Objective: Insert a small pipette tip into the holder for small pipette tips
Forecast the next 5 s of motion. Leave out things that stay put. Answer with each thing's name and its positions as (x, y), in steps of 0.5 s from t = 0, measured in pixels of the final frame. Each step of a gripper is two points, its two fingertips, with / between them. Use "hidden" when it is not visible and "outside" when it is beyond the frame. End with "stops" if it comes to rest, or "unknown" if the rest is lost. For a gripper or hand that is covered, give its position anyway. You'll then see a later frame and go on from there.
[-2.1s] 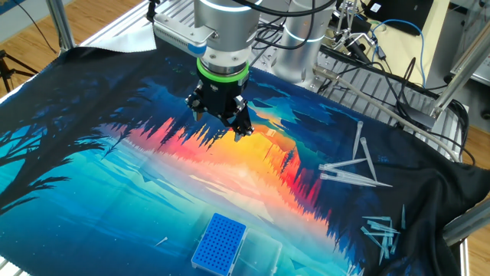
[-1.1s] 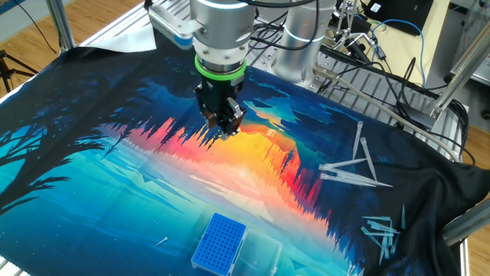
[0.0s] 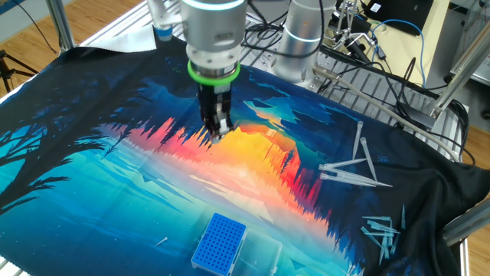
gripper: (216, 141)/(216, 141) (208, 153)/(208, 153) (201, 164)/(201, 164) (192, 174)/(192, 174) (188, 177)/(188, 177) (186, 178)/(186, 178) (170, 195)/(170, 195) (166, 200)/(166, 200) stops

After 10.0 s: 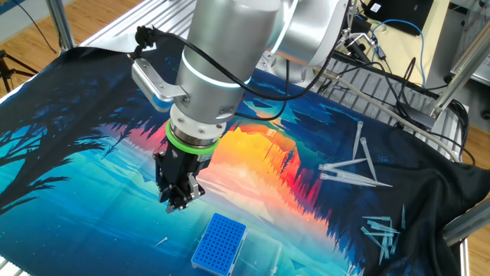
gripper: (170, 210)/(165, 203) (170, 211)/(165, 204) (169, 213)/(164, 206) (169, 212)/(164, 206) (168, 214)/(163, 207) (166, 216)/(161, 209) (165, 218)/(160, 211) (163, 221)/(158, 214) (162, 222)/(157, 215) stops

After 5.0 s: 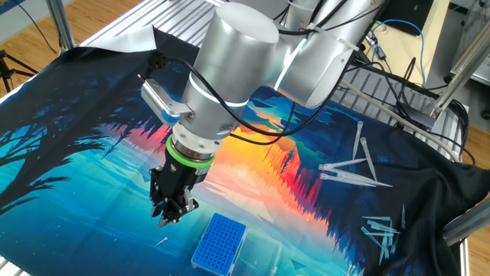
gripper: (161, 225)/(156, 218) (161, 225)/(156, 218) (161, 226)/(155, 217) (163, 228)/(154, 214) (163, 228)/(154, 214) (164, 229)/(155, 215) (165, 232)/(156, 218) (167, 234)/(157, 220) (169, 235)/(159, 221) (170, 236)/(161, 222) (171, 239)/(161, 225)

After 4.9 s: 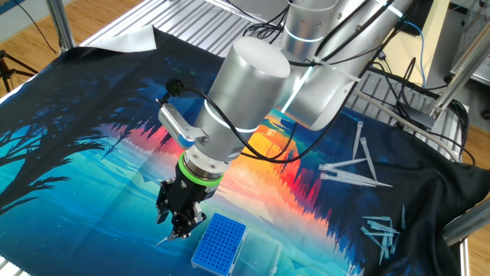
gripper: (171, 238)/(161, 225) (171, 241)/(161, 228) (171, 243)/(161, 229) (170, 244)/(161, 231) (168, 242)/(163, 235) (165, 239)/(165, 239) (165, 239)/(165, 237) (170, 244)/(161, 231) stops

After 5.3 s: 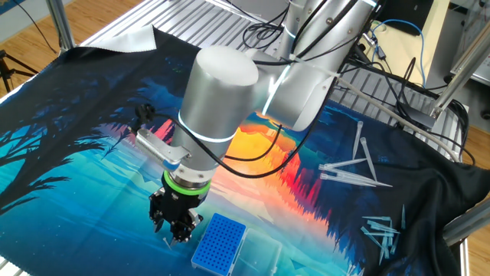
gripper: (174, 242)/(160, 232) (174, 241)/(160, 231) (175, 242)/(160, 234) (176, 240)/(159, 234) (176, 238)/(161, 230) (173, 241)/(162, 228) (169, 241)/(166, 226) (164, 240)/(170, 226) (164, 238)/(170, 232) (163, 242)/(170, 236) (163, 243)/(169, 237)

